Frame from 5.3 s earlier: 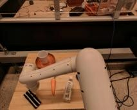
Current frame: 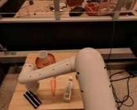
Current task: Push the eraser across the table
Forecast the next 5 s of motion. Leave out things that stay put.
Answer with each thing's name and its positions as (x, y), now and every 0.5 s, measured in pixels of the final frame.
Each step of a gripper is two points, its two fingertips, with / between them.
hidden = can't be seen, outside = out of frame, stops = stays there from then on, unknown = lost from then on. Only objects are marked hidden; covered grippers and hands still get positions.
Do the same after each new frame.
black and white striped eraser: (32, 99) (32, 99) (32, 99) (32, 99) (32, 99) (32, 99) (32, 99) (31, 100) (28, 102) (27, 105) (26, 107)
robot's right gripper: (36, 92)/(35, 92) (36, 93)/(35, 92) (36, 93)/(35, 92) (36, 92)/(35, 92) (36, 93)/(35, 93) (37, 93)/(36, 93) (39, 93)/(38, 93) (36, 95)/(35, 94) (31, 97)/(30, 97) (28, 100)/(27, 100) (26, 103)/(25, 103)

